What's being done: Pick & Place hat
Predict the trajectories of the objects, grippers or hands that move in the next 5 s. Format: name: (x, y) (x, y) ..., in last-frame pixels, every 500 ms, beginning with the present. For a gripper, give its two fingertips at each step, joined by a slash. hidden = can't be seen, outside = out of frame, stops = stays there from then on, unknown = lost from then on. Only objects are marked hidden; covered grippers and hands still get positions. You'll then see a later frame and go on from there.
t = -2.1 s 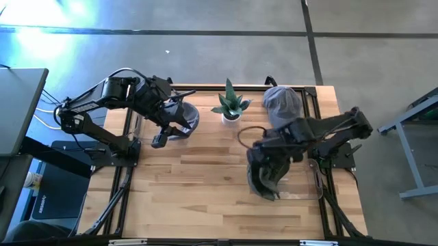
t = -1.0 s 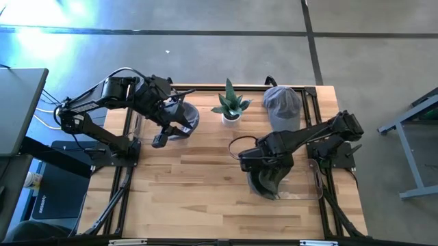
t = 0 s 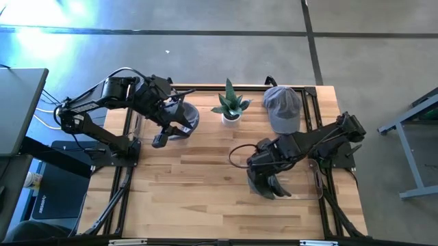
robot's right gripper: (270, 168)/(270, 168) (268, 167)/(268, 166) (257, 176)/(258, 175) (256, 180)/(258, 176) (256, 176)/(263, 168) (256, 165)/(268, 165) (256, 170)/(261, 170) (255, 163)/(255, 163) (253, 176)/(255, 175) (249, 170)/(257, 167) (268, 175)/(271, 175)

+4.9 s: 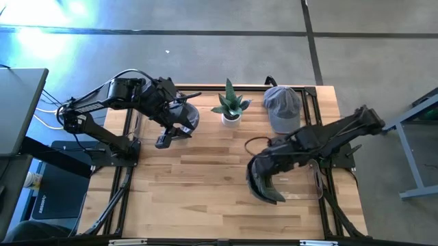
gray baseball cap: (283, 109) (283, 109) (283, 109) (283, 109) (283, 109) (283, 109) (283, 109) (283, 109) (284, 115) (286, 122) (278, 103)
robot's left gripper: (194, 130)/(192, 137) (194, 130)/(192, 137) (194, 130)/(192, 137) (194, 132)/(191, 138) (193, 132)/(191, 138) (208, 122)/(207, 129) (228, 103)/(229, 109) (228, 103)/(228, 109) (227, 108)/(227, 113) (227, 109)/(226, 114) (231, 96)/(232, 102)
robot's right gripper: (271, 172)/(276, 171) (253, 179)/(254, 178) (267, 182)/(267, 182) (257, 187)/(257, 187) (266, 151)/(266, 151) (274, 108)/(275, 107) (278, 95)/(285, 89) (280, 89)/(289, 83) (279, 100)/(285, 95) (289, 108)/(289, 107) (285, 98)/(286, 96)

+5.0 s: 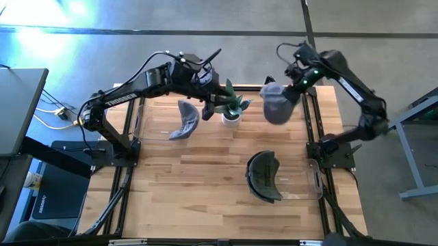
gray baseball cap: (278, 103) (262, 97) (250, 98) (243, 109) (236, 120) (229, 124) (226, 121) (223, 121) (223, 121) (223, 117) (224, 115)
robot's left gripper: (231, 96)/(232, 102) (245, 82)/(244, 91) (246, 71)/(251, 90) (252, 93)/(252, 107) (245, 110)/(245, 111) (231, 114)/(231, 115) (224, 106)/(224, 106) (223, 106)/(223, 106) (223, 107)/(223, 107) (220, 111)/(220, 111) (224, 107)/(223, 109)
robot's right gripper: (285, 98)/(286, 96) (271, 82)/(272, 81) (260, 82)/(260, 81) (258, 86)/(258, 85) (260, 99)/(259, 96) (257, 109)/(250, 94) (271, 132)/(253, 126) (253, 124)/(242, 112) (271, 134)/(253, 127) (247, 124)/(239, 117) (243, 121)/(243, 121)

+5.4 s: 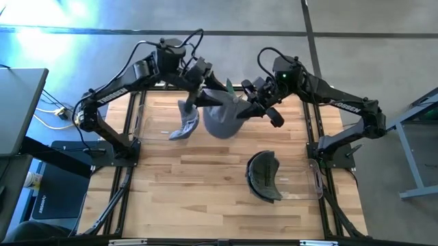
gray baseball cap: (225, 113) (236, 127) (241, 123) (244, 127) (241, 128) (237, 129) (241, 133) (238, 134) (233, 136) (227, 137) (236, 133)
robot's left gripper: (228, 93)/(223, 104) (234, 98)/(233, 113) (234, 92)/(235, 106) (241, 93)/(239, 110) (236, 122)/(226, 131) (231, 110)/(224, 116) (241, 122)/(232, 128) (229, 129)/(228, 130) (224, 127)/(224, 127) (218, 126)/(218, 126) (220, 125)/(220, 125)
robot's right gripper: (238, 118)/(237, 118) (237, 117)/(237, 117) (239, 120)/(239, 120) (242, 124)/(242, 124) (248, 125)/(248, 125) (249, 126)/(249, 126) (248, 124)/(248, 124) (254, 131)/(254, 131) (259, 142)/(252, 137) (255, 142)/(248, 135) (266, 138)/(259, 135)

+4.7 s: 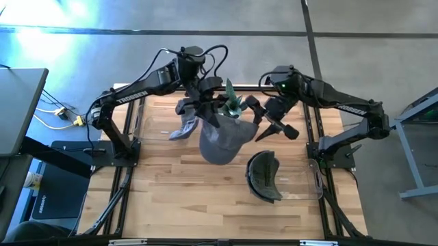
gray baseball cap: (225, 137) (238, 132) (228, 135) (235, 140) (245, 131) (244, 134) (242, 133) (242, 131) (241, 130) (240, 129) (225, 121)
robot's left gripper: (219, 126)/(219, 126) (220, 125)/(220, 125) (222, 126)/(222, 126) (228, 126)/(224, 128) (242, 123)/(238, 131) (225, 142)/(221, 143) (233, 125)/(229, 128) (246, 121)/(241, 125) (246, 121)/(244, 122) (245, 123)/(245, 123) (234, 116)/(234, 116)
robot's right gripper: (255, 141)/(249, 135) (263, 136)/(256, 133) (252, 138)/(245, 135) (248, 137)/(248, 136) (252, 127)/(251, 127) (262, 132)/(262, 132) (256, 130)/(256, 130) (249, 124)/(249, 124) (249, 124)/(249, 124) (250, 126)/(249, 123) (255, 110)/(252, 100)

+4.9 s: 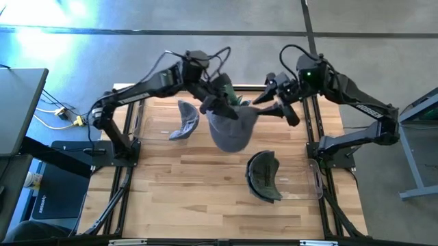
gray baseball cap: (232, 126) (196, 101) (179, 109) (162, 117) (164, 121) (179, 121) (184, 121) (180, 121) (175, 122) (167, 123) (166, 124)
robot's left gripper: (239, 118)/(239, 119) (208, 88)/(208, 88) (160, 74)/(160, 74) (159, 101)/(159, 101) (176, 104)/(176, 104) (196, 116)/(200, 117) (190, 114)/(196, 118) (183, 110)/(184, 111) (194, 107)/(194, 107) (148, 113)/(148, 113) (143, 111)/(143, 111)
robot's right gripper: (256, 115)/(252, 106) (255, 97)/(254, 87) (256, 92)/(256, 82) (256, 92)/(256, 83) (256, 91)/(255, 81) (255, 89)/(255, 79) stops

